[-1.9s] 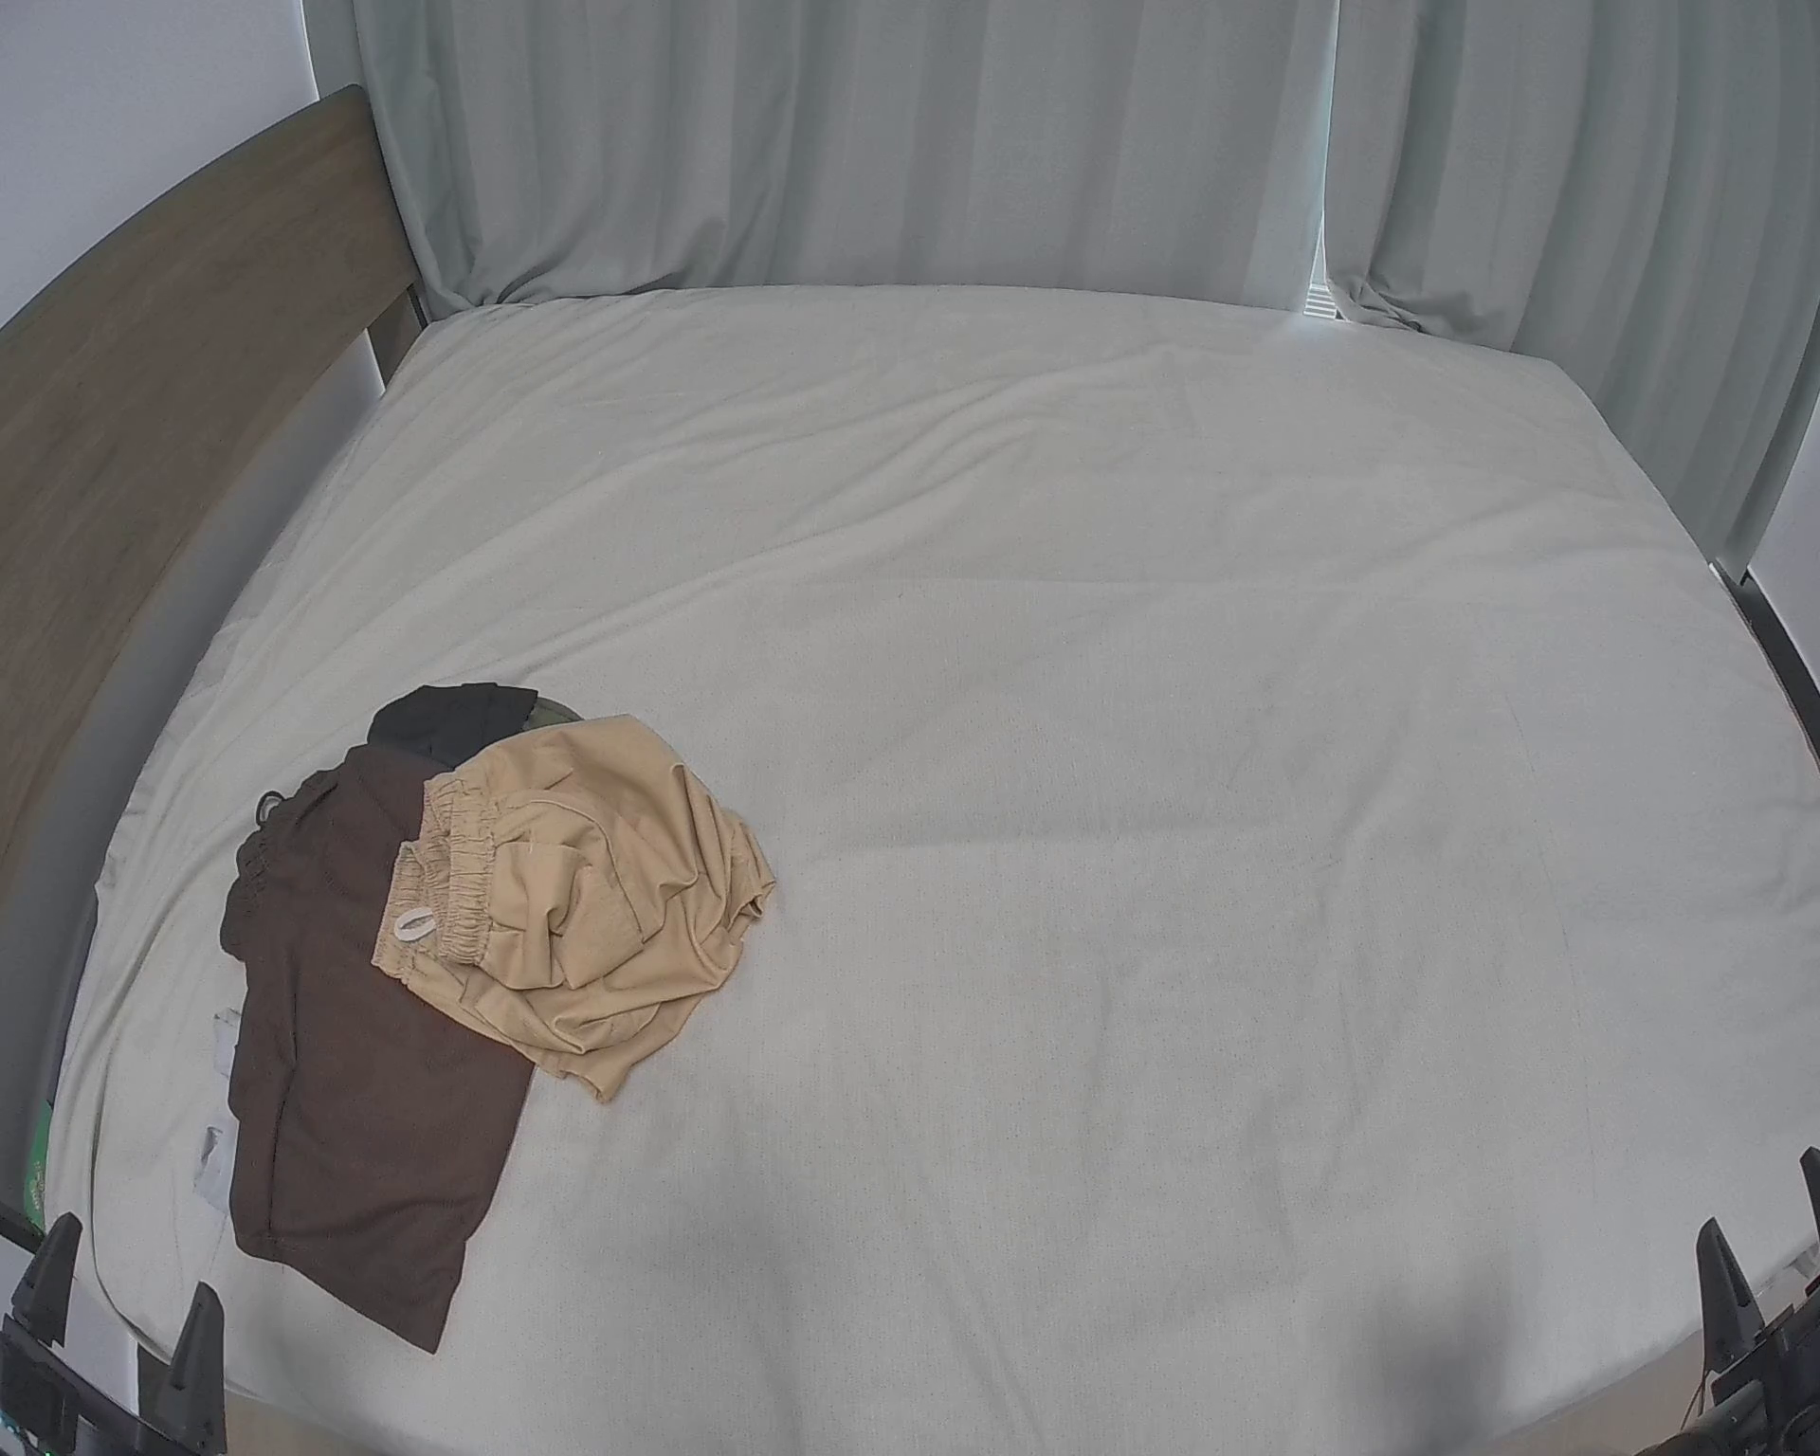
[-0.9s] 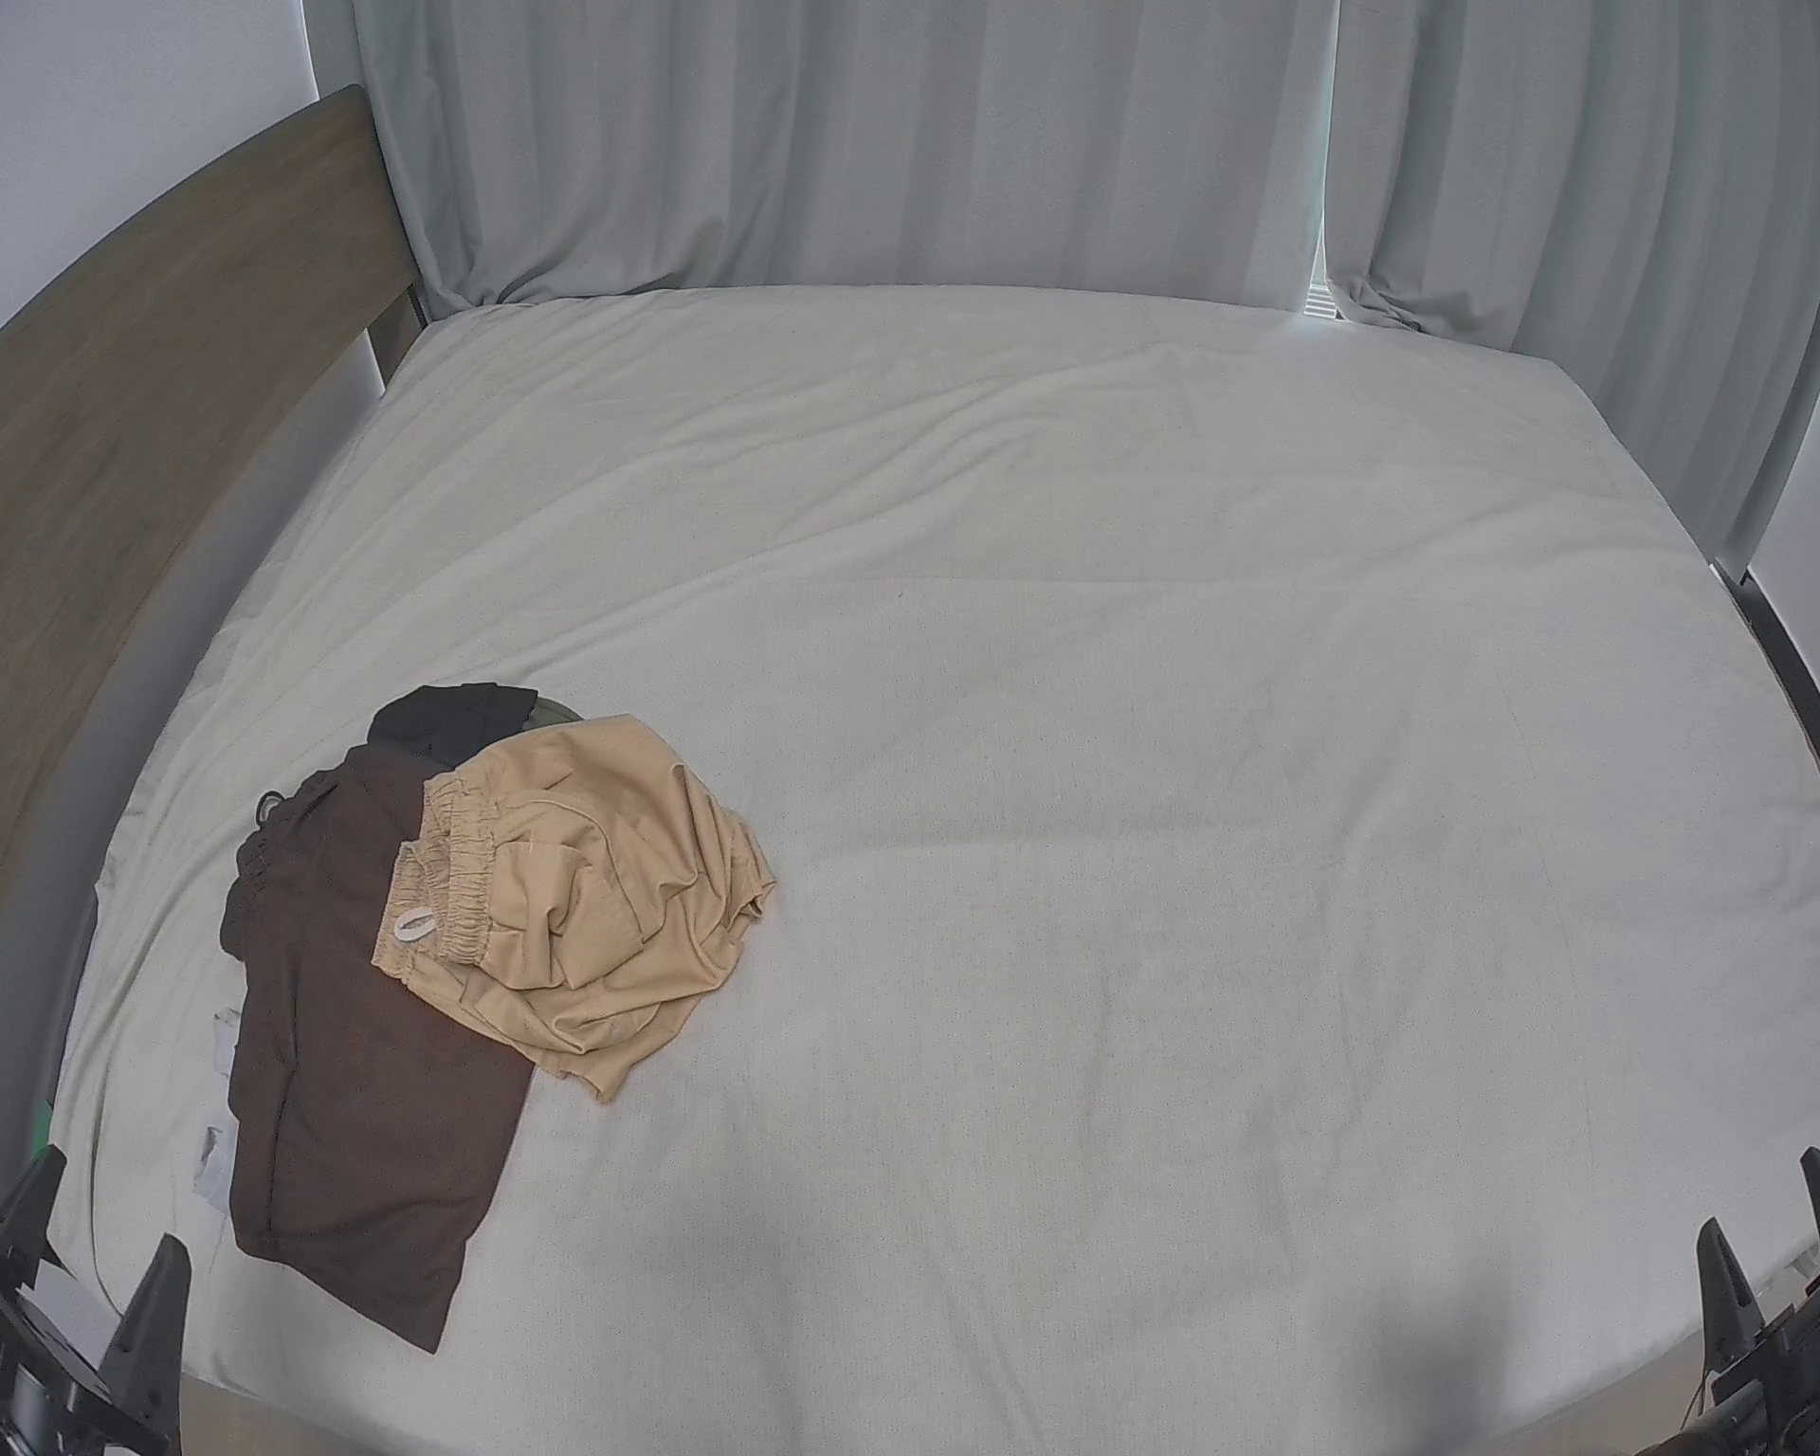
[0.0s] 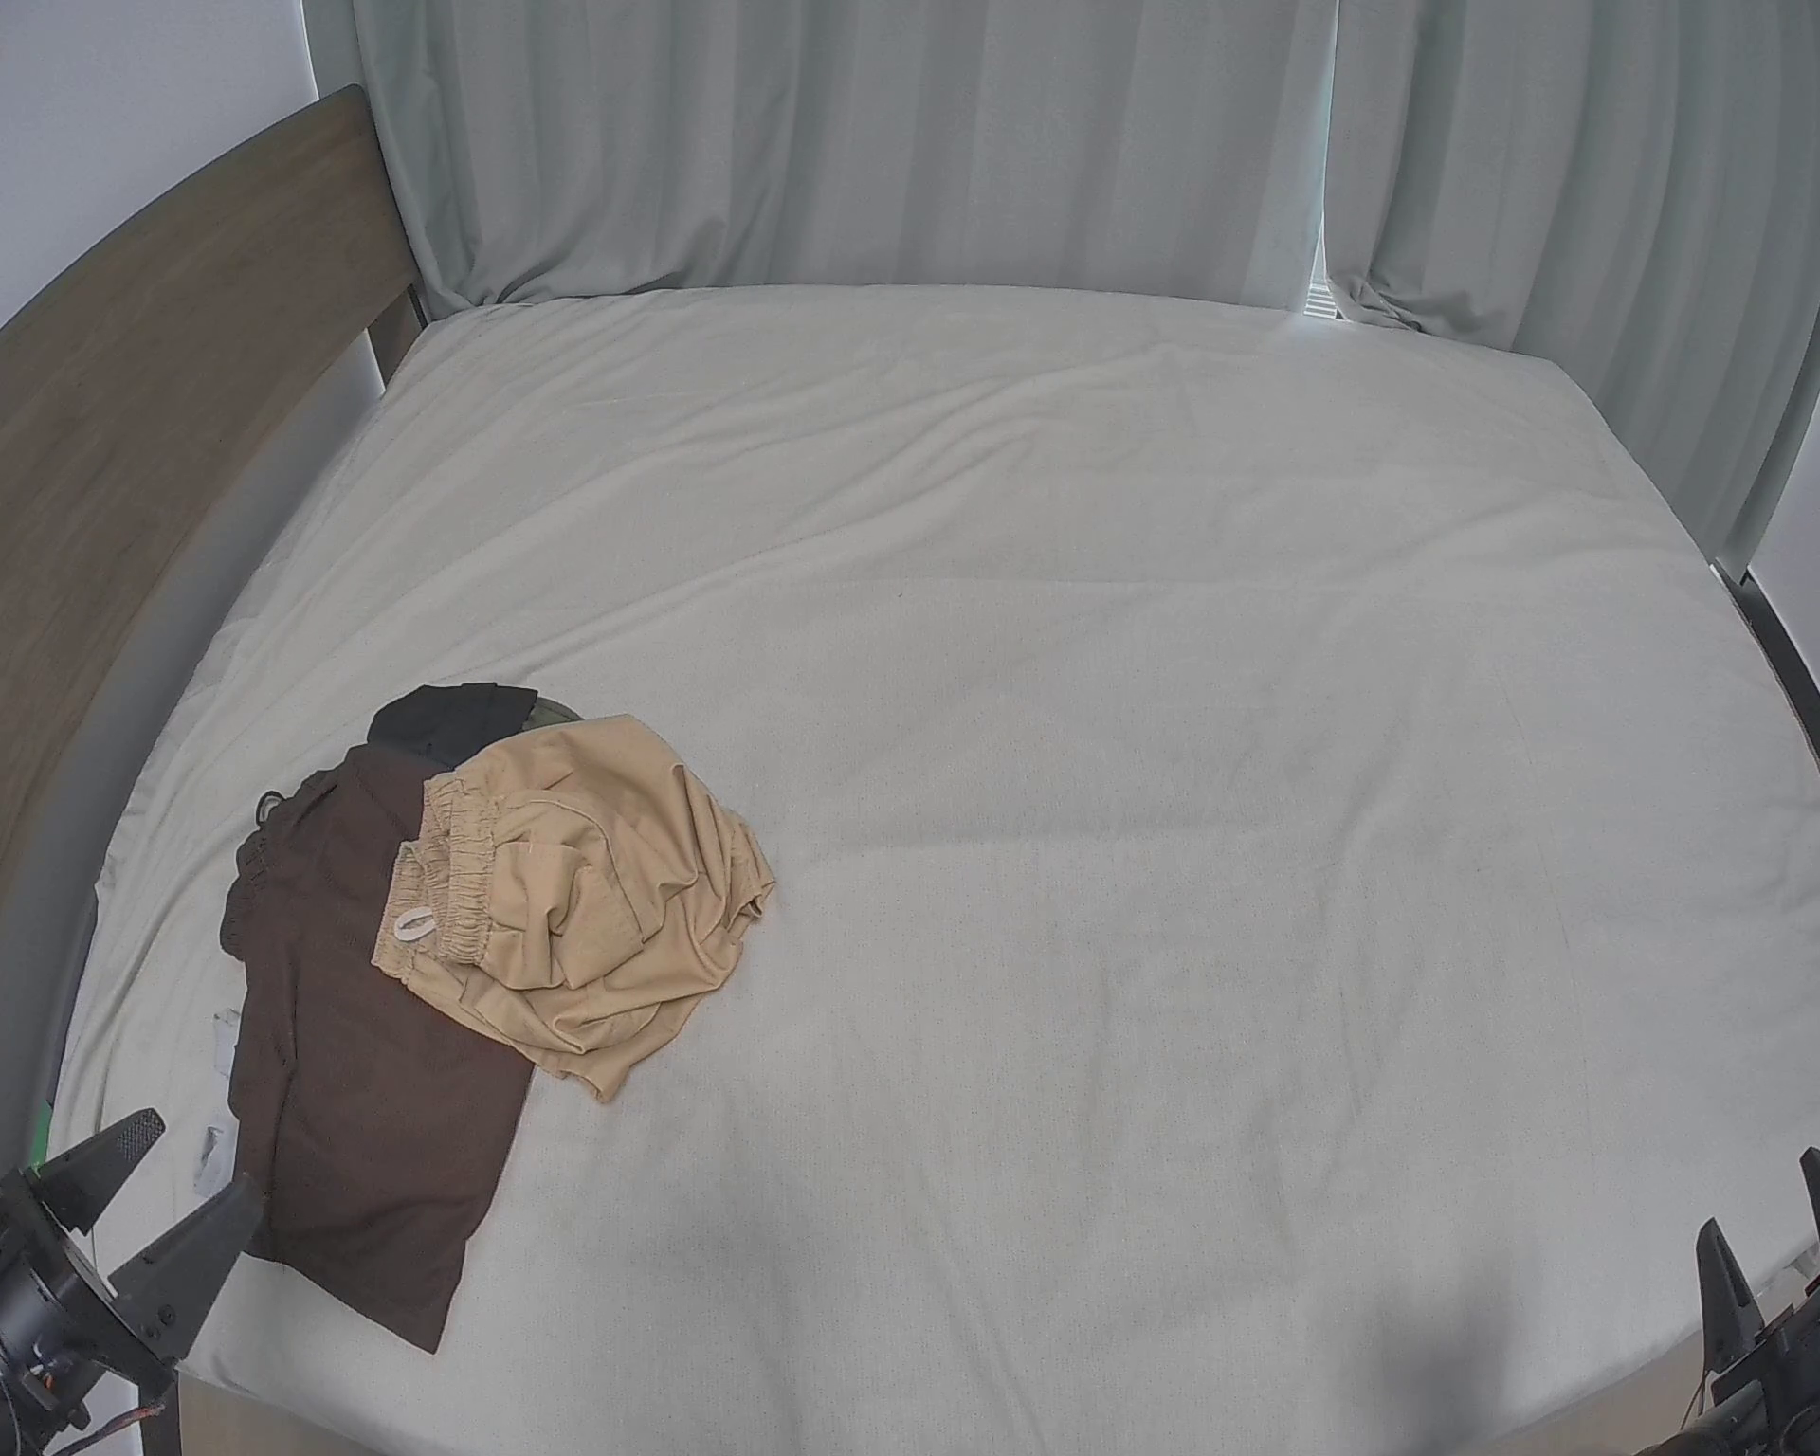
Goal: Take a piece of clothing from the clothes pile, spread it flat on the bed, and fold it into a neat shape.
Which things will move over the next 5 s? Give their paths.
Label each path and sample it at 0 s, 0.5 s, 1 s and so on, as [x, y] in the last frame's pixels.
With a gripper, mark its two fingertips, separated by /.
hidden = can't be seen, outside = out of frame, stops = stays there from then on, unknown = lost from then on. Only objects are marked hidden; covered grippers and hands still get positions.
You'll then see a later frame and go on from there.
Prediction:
robot's left gripper: [159, 1120]/[249, 1188] [201, 1055]/[294, 1101] [241, 1009]/[335, 1026] [296, 942]/[394, 942] [343, 920]/[439, 909] [365, 890]/[447, 860] [404, 853]/[481, 819] [429, 860]/[505, 825] [456, 850]/[531, 815] [489, 828]/[555, 785] [501, 848]/[566, 808]

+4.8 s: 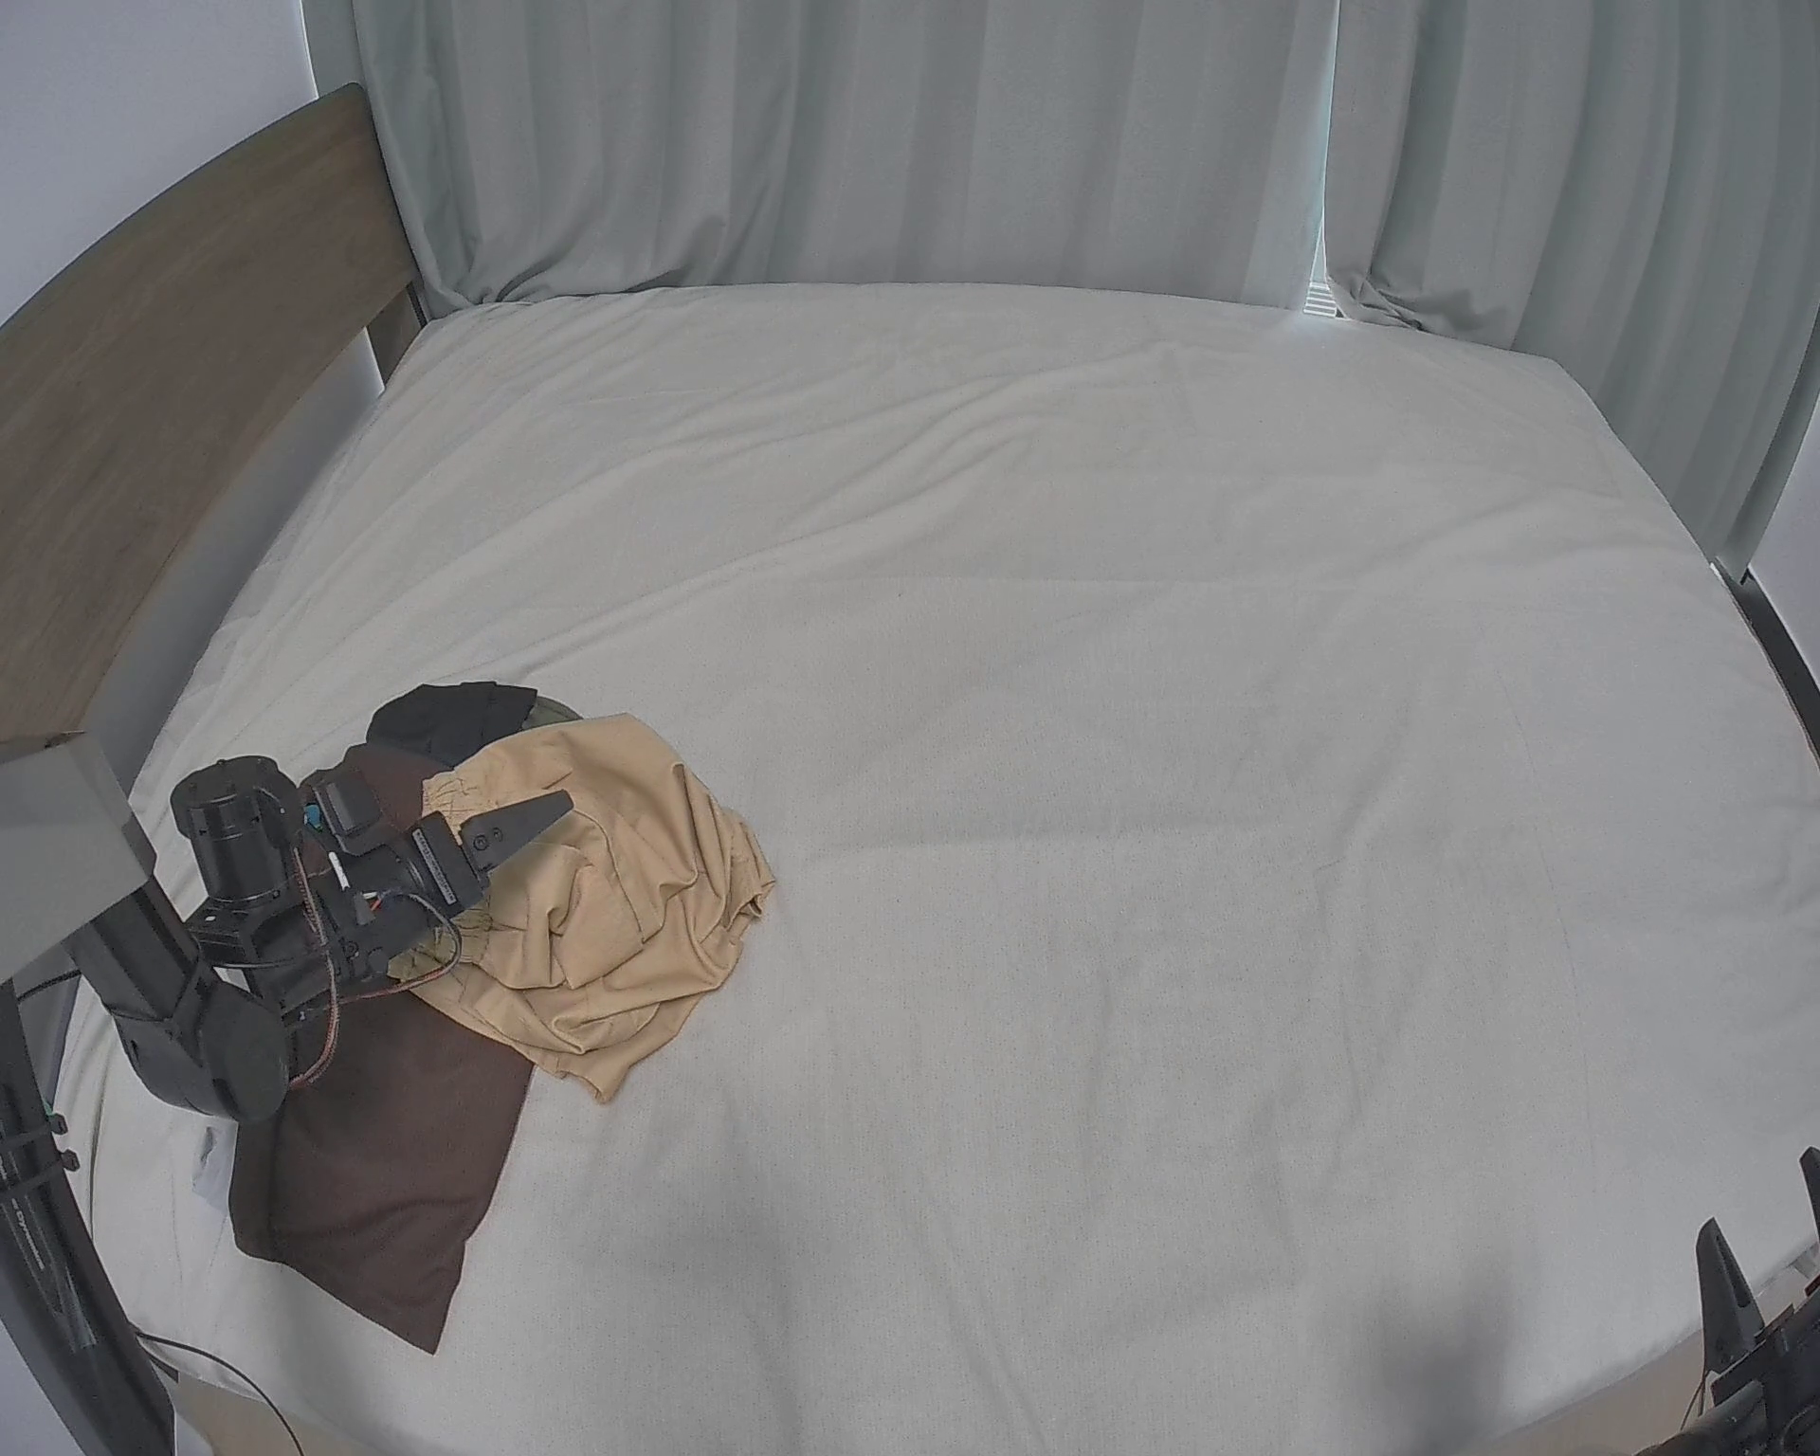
tan drawstring shorts: [577, 896] [577, 893] [579, 891] [583, 884] [591, 884] [600, 899] [666, 909] [732, 919] [809, 944] [897, 968] [1070, 998]
robot's left gripper: [499, 848]/[566, 806] [528, 838]/[536, 833] [515, 809]/[518, 805] [482, 721]/[484, 717] [489, 679]/[491, 675] [510, 692]/[512, 689] [557, 681]/[557, 675] [639, 581]/[639, 572] [771, 597]/[771, 587] [943, 622]/[945, 611] [1204, 605]/[1209, 595]

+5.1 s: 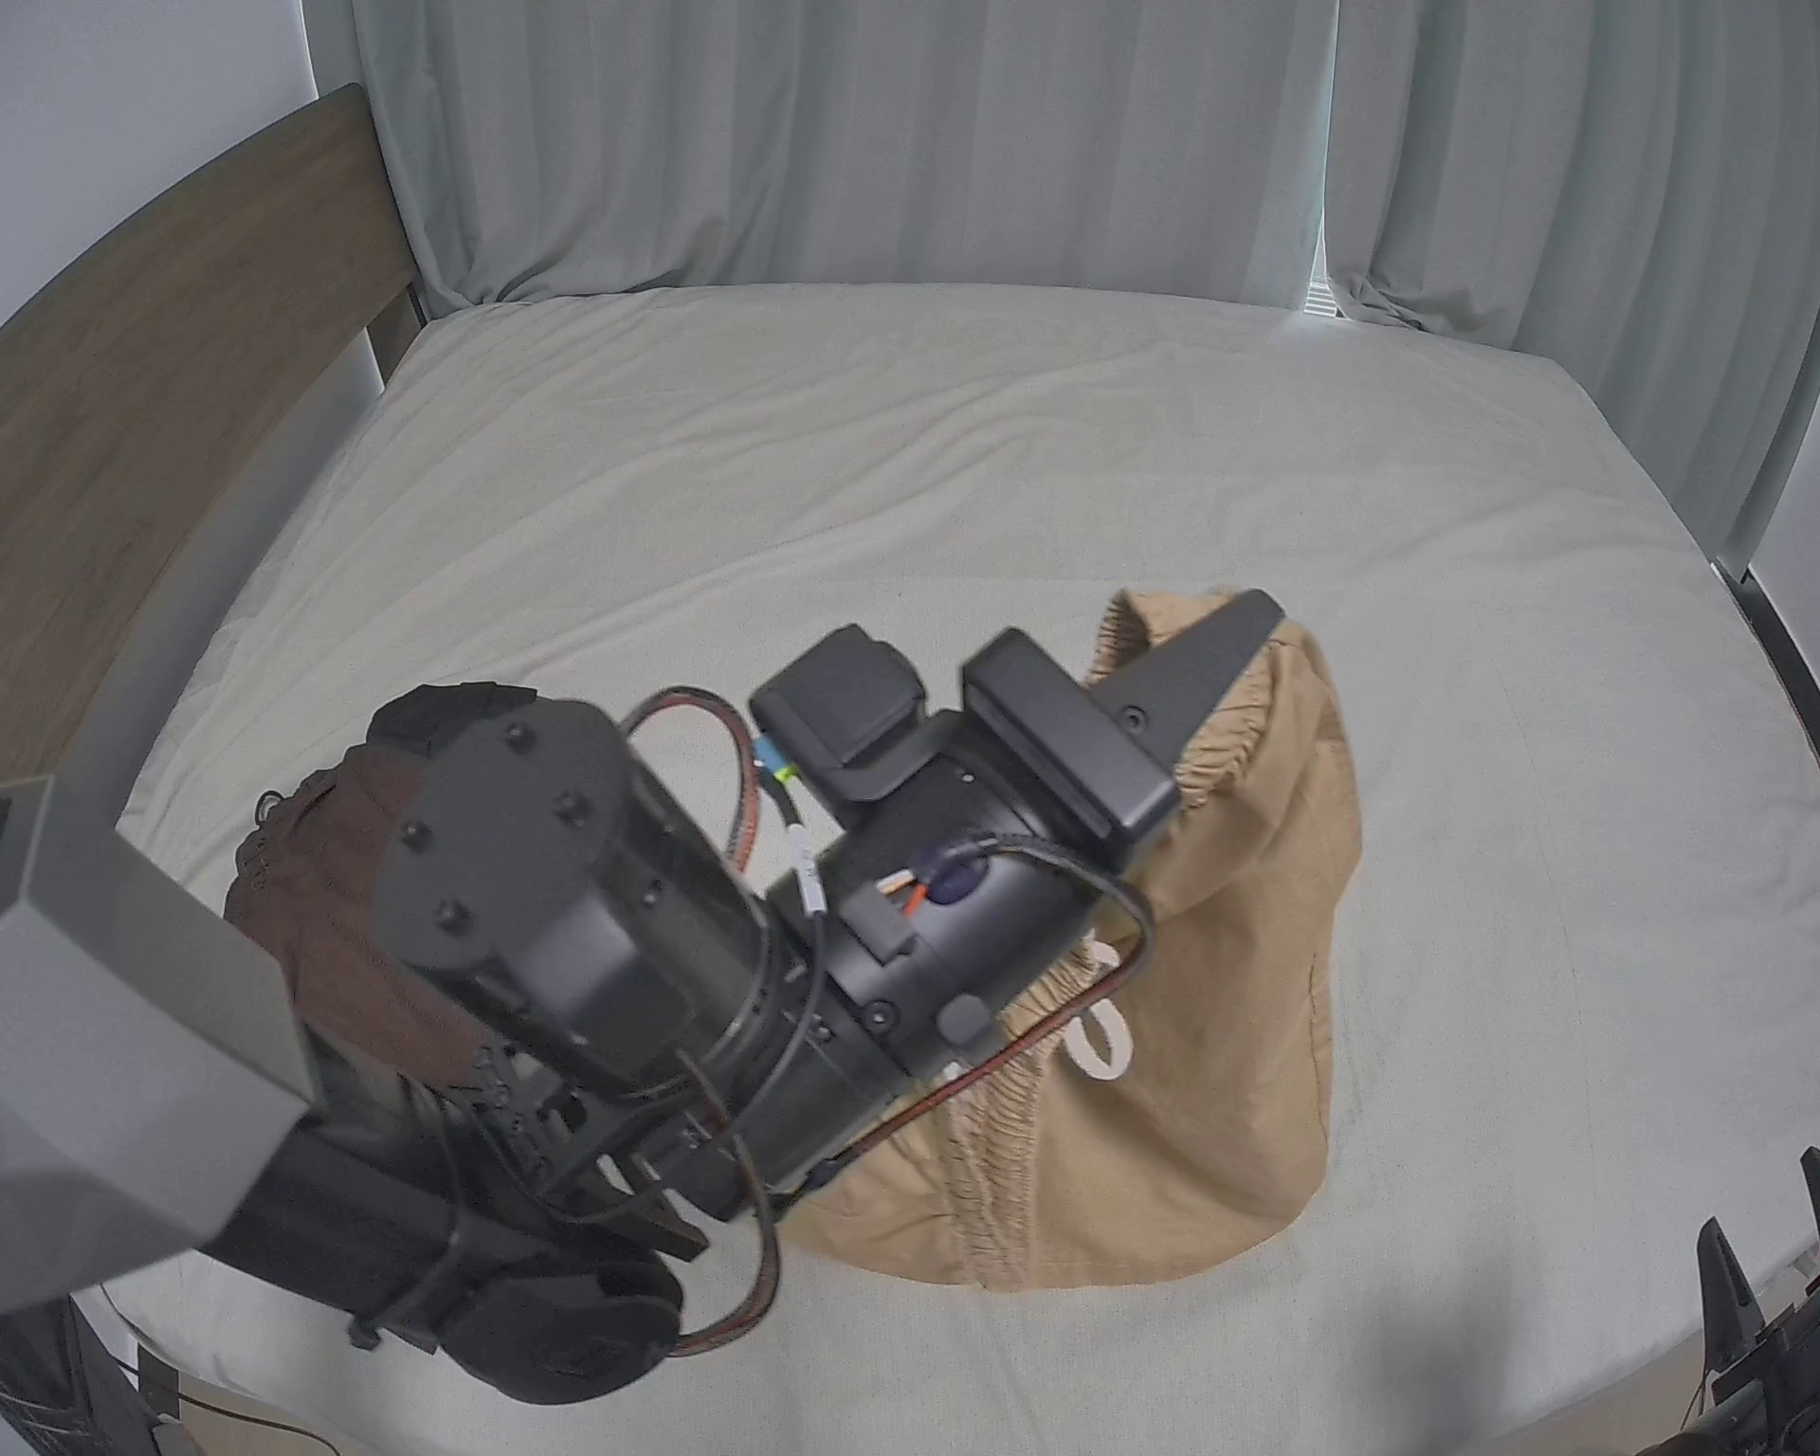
tan drawstring shorts: [1109, 1004] [1246, 975] [1371, 904] [1224, 923] [1092, 995] [1046, 1014] [1021, 1016] [997, 1020] [979, 1030] stops
robot's left gripper: [1260, 620]/[1265, 611] [1461, 595]/[1467, 585] [1603, 340]/[1608, 324] [1310, 448]/[1313, 434] [1054, 748]/[1059, 743] [865, 788]/[871, 785] [717, 834]/[723, 834] [651, 842]/[657, 843] [609, 897]/[614, 899] [617, 913]/[623, 916] [618, 918]/[624, 920]

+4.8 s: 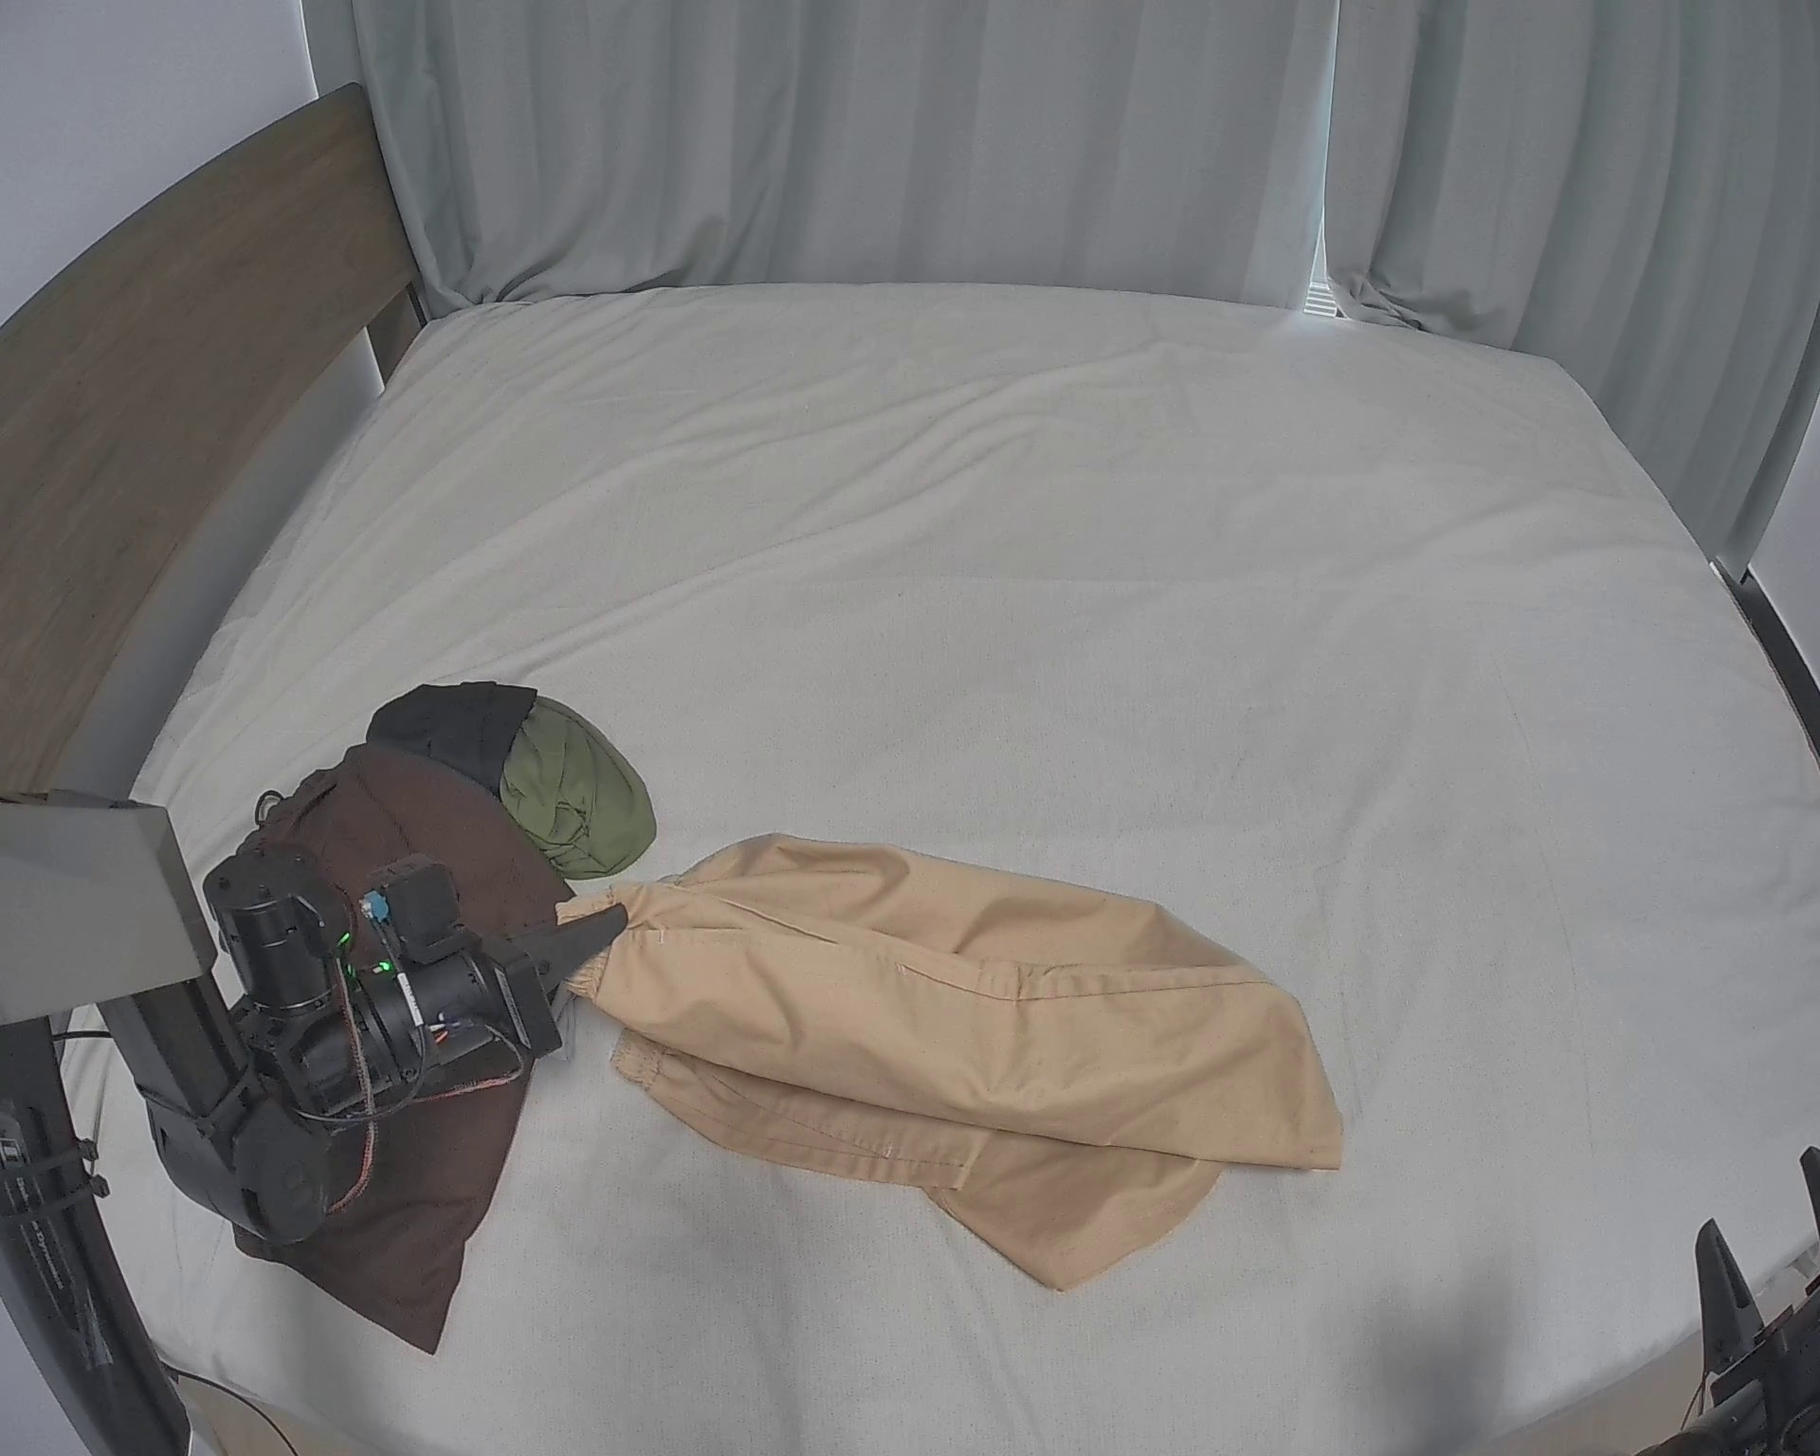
robot's left gripper: [618, 916]/[624, 919] [613, 916]/[619, 918] [617, 912]/[622, 914] [617, 912]/[623, 914] [618, 913]/[624, 915] [618, 911]/[624, 914] [618, 912]/[624, 914] [623, 914]/[628, 916] [614, 896]/[620, 898] [595, 882]/[601, 884] [582, 879]/[587, 881]
robot's right gripper: [1710, 1222]/[1807, 1152] [1728, 1205]/outside [1806, 1091]/outside [1801, 940]/outside [1731, 885]/[1780, 833] [1655, 797]/[1703, 759] [1566, 708]/[1623, 698] [1469, 791]/[1528, 802] [1414, 852]/[1477, 876] [1387, 904]/[1448, 931] [1335, 962]/[1400, 986]

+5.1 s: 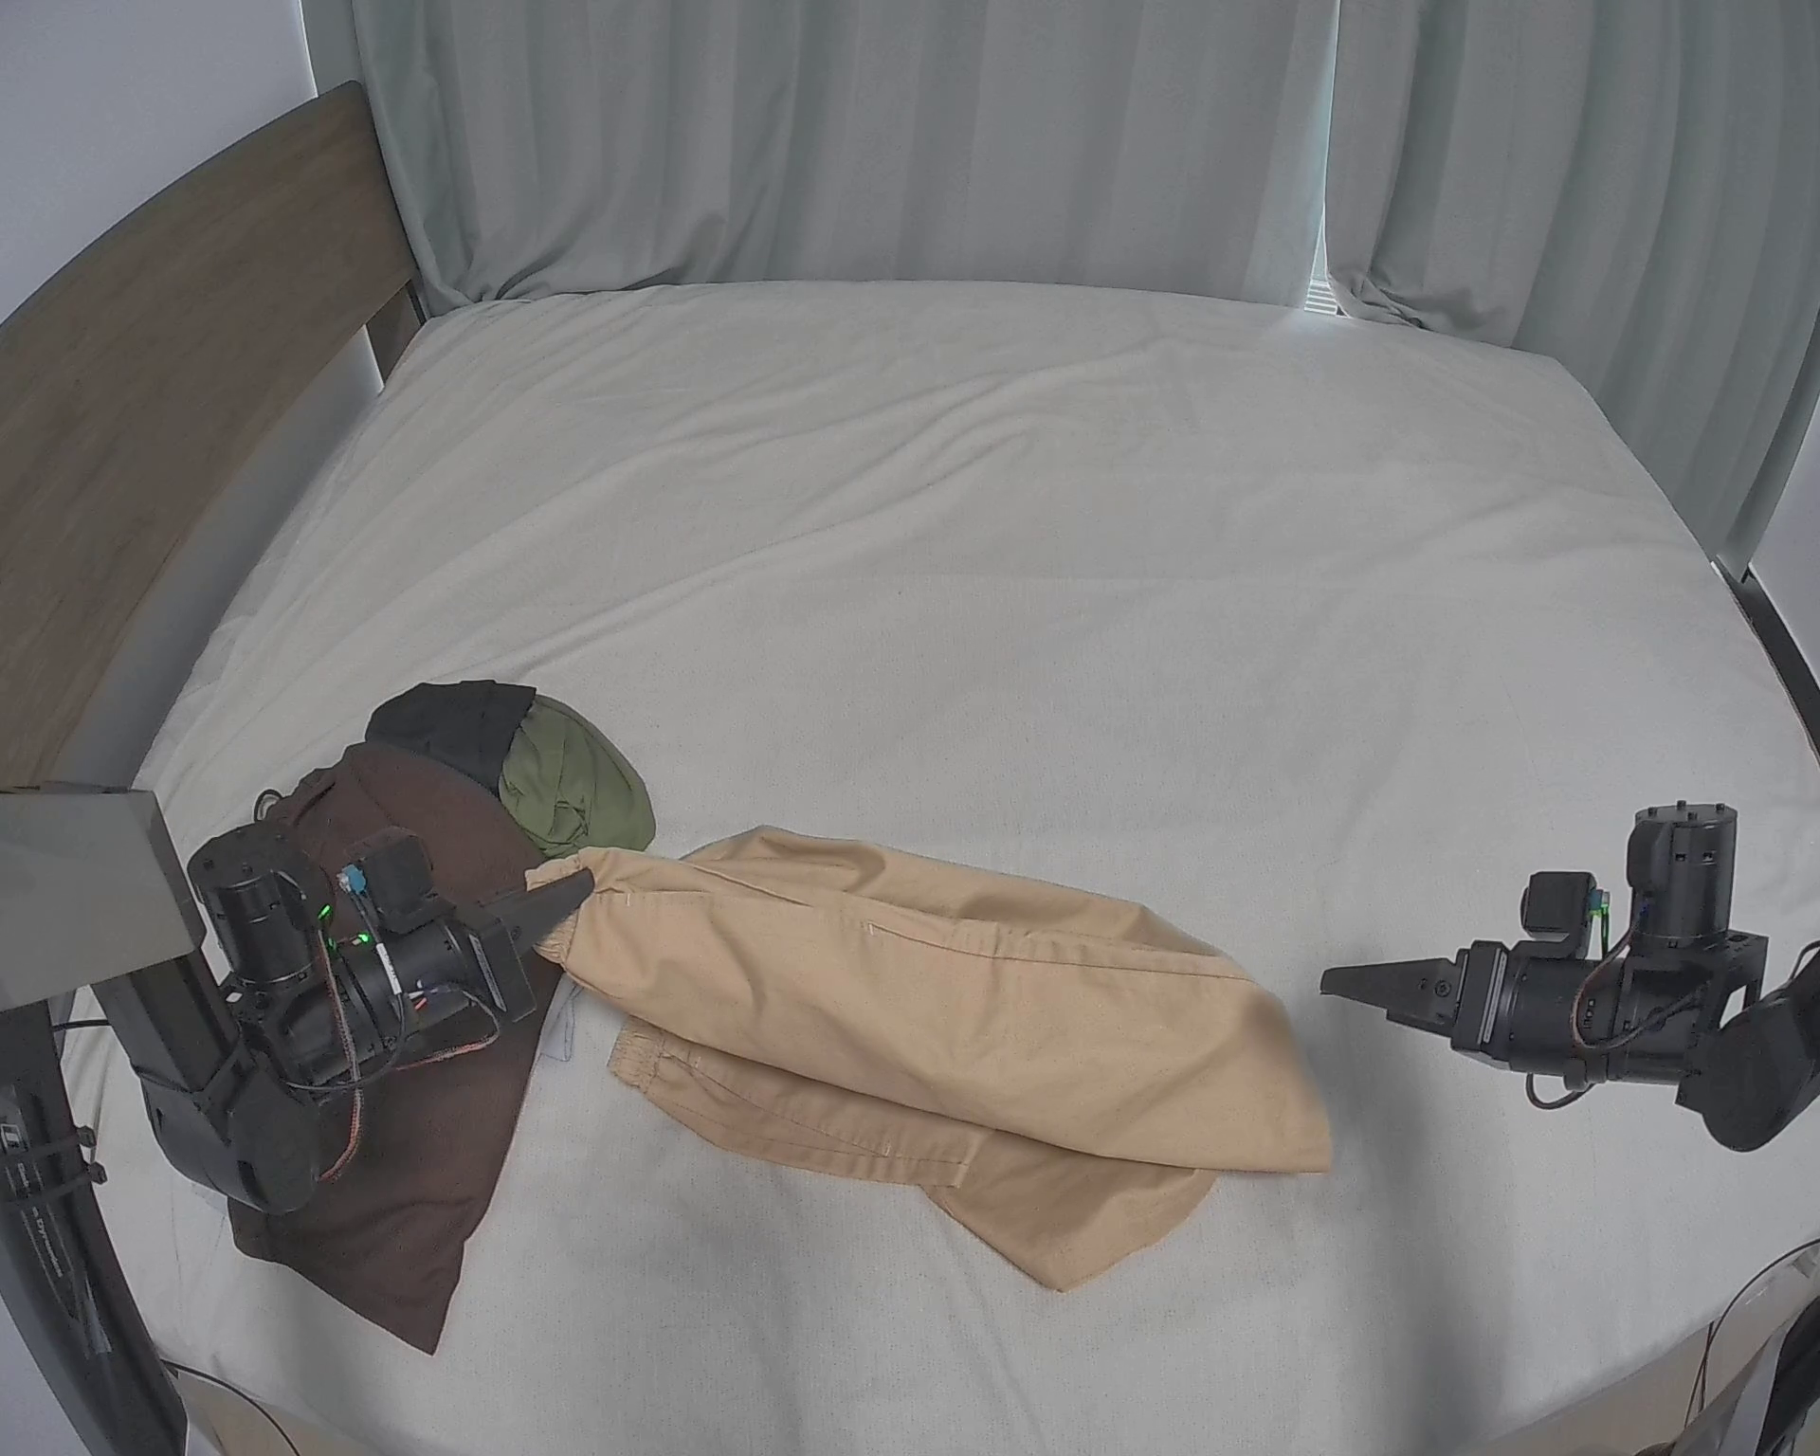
robot's right gripper: [1327, 976]/[1391, 1004] [1295, 1008]/[1356, 1041] [1261, 1024]/[1319, 1063] [1232, 1052]/[1287, 1092] [1255, 1019]/[1299, 1063] [1256, 1004]/[1299, 1045] [1237, 1030]/[1282, 1068] [1215, 1046]/[1260, 1079] [1253, 954]/[1282, 990] [1259, 939]/[1291, 981] [1290, 936]/[1292, 940]

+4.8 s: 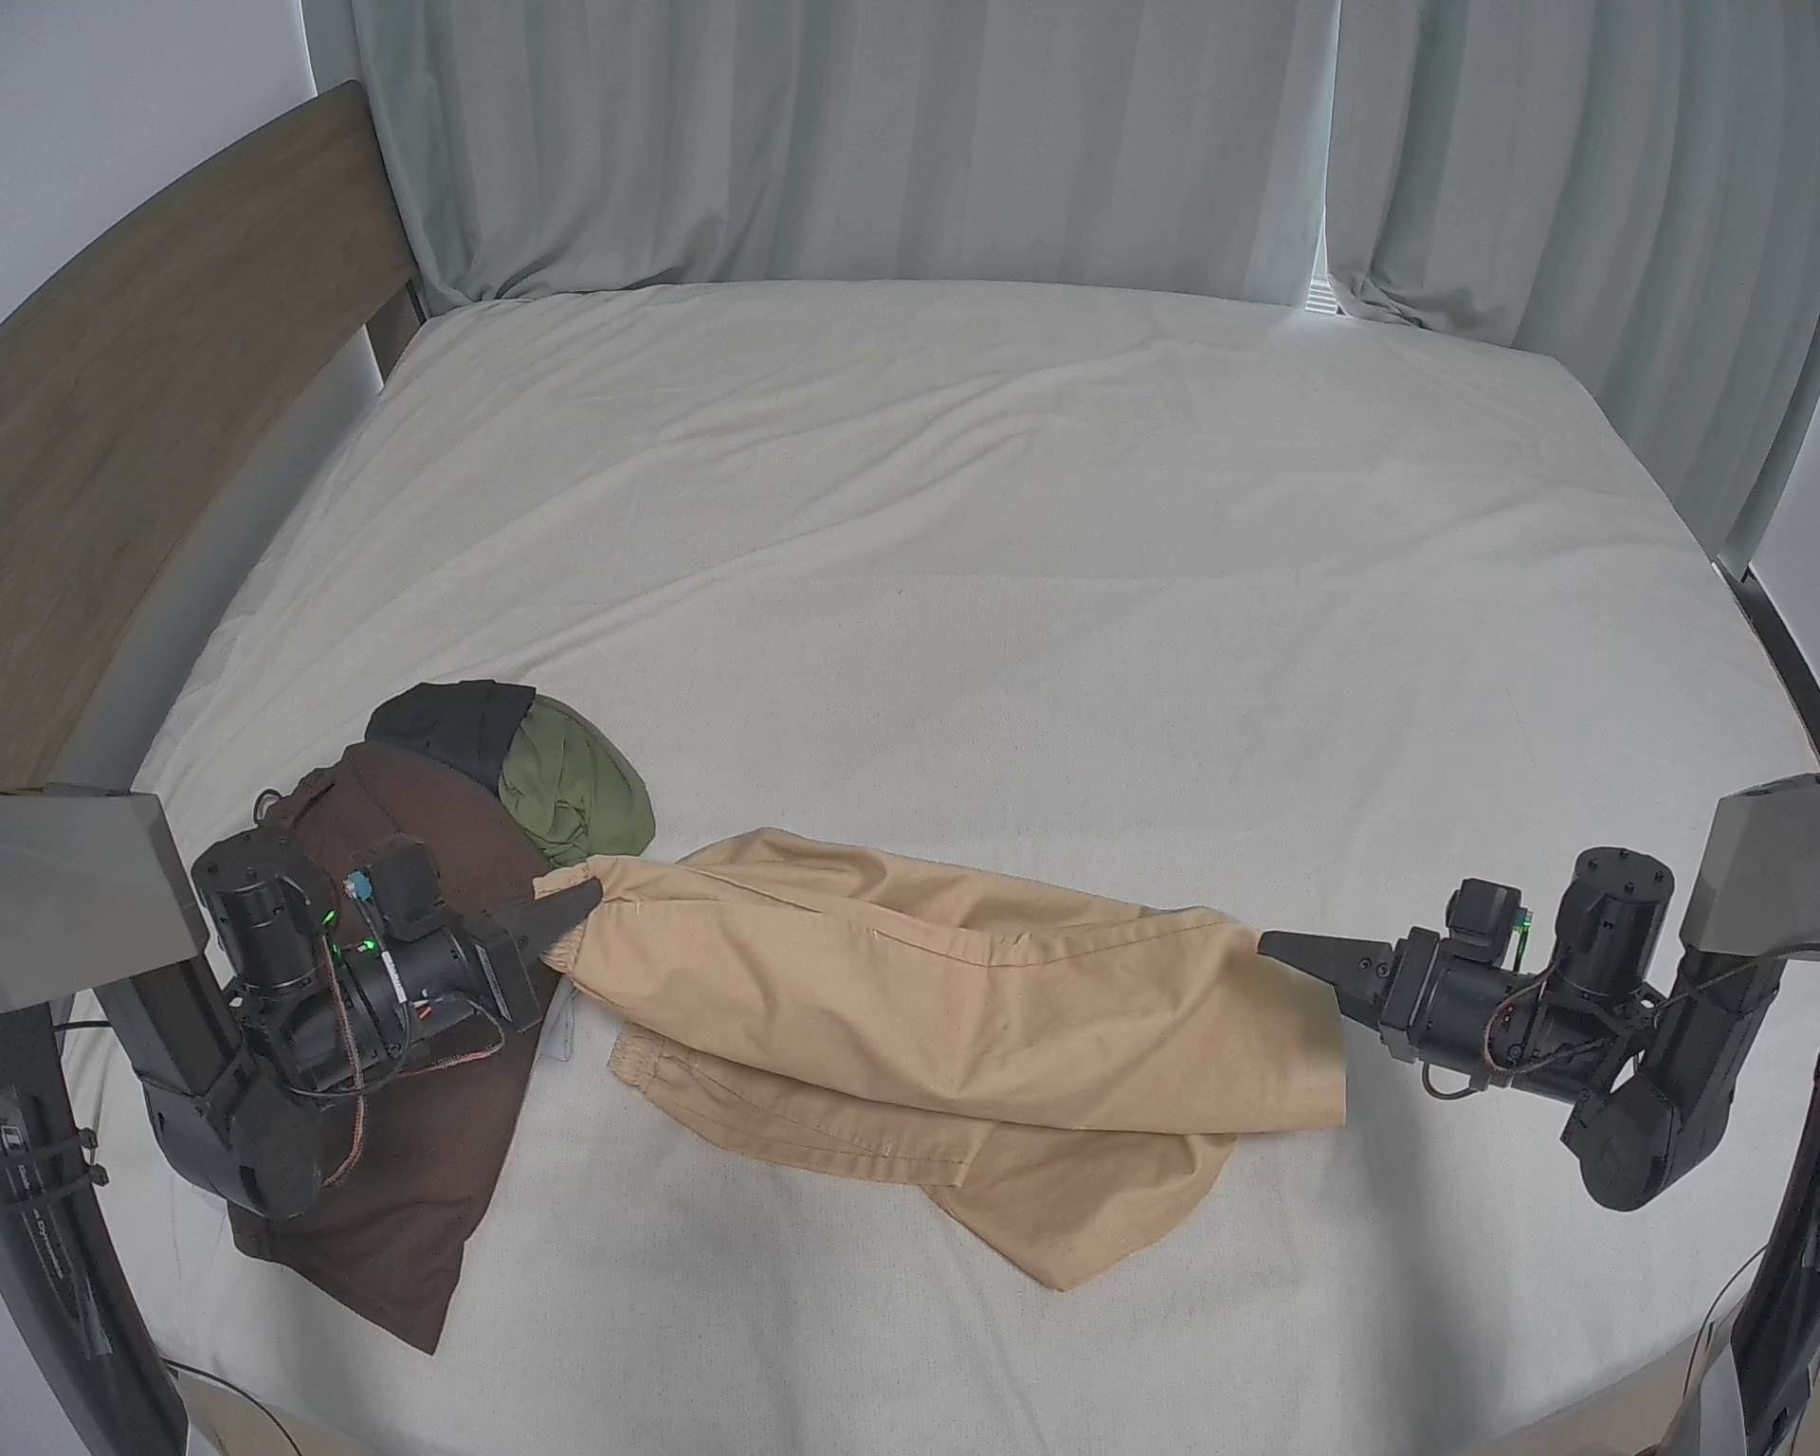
robot's right gripper: [1265, 938]/[1288, 969] [1280, 981]/[1281, 983] [1251, 1154]/[1253, 1153] [1227, 1230]/[1228, 1228] [1190, 1184]/[1234, 1155] [1158, 1110]/[1197, 1104] [1167, 1082]/[1198, 1087] [1177, 1075]/[1204, 1084] [1212, 1073]/[1213, 1073] [1341, 1022]/[1340, 1022] [1331, 1028]/[1321, 1029]

